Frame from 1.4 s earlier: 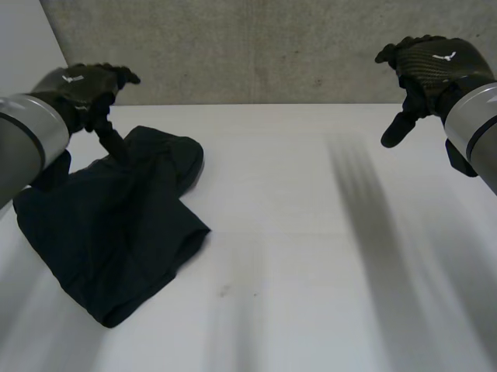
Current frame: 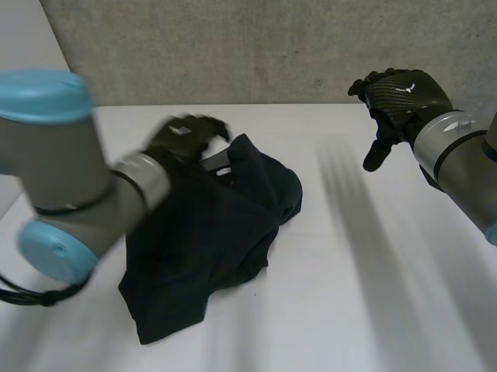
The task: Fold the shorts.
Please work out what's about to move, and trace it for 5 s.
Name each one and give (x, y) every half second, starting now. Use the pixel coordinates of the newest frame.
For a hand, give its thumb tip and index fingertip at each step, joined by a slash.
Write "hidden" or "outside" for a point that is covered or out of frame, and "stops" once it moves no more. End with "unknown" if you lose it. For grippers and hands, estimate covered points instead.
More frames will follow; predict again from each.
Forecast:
dark green shorts: (202, 229) (202, 229) (138, 173) (220, 176) (247, 184) (251, 189) (242, 165) (262, 137) (282, 156) (283, 204) (283, 204)
left gloved robot hand: (203, 184)/(228, 138) (153, 185)/(164, 153) (108, 64)/(114, 39) (271, 199)/(299, 140) (254, 244)/(280, 187) (179, 247)/(194, 203) (175, 175)/(189, 141) outside outside (201, 147)/(210, 74) (202, 329)/(213, 261)
right gloved robot hand: (368, 167)/(350, 93) (362, 176)/(344, 103) (363, 177)/(343, 105) (373, 162)/(357, 87) (362, 196)/(339, 134) (346, 242)/(312, 198) (359, 170)/(338, 138) outside outside (357, 157)/(342, 97) (395, 266)/(360, 219)

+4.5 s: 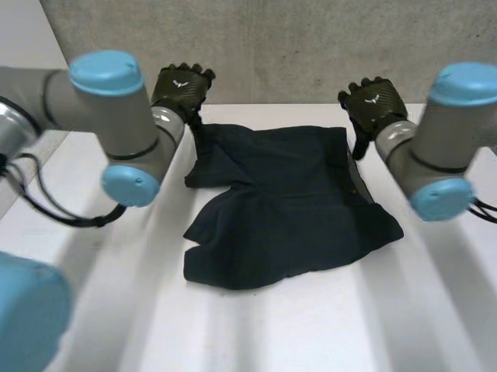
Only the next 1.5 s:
dark green shorts: (283, 204) (283, 204) (282, 198) (283, 184)
left gloved robot hand: (201, 147)/(210, 74) (202, 329)/(213, 261) (212, 298)/(224, 246) (210, 246)/(221, 213)
right gloved robot hand: (357, 157)/(342, 97) (395, 266)/(360, 219) (391, 248)/(360, 211) (391, 217)/(373, 191)

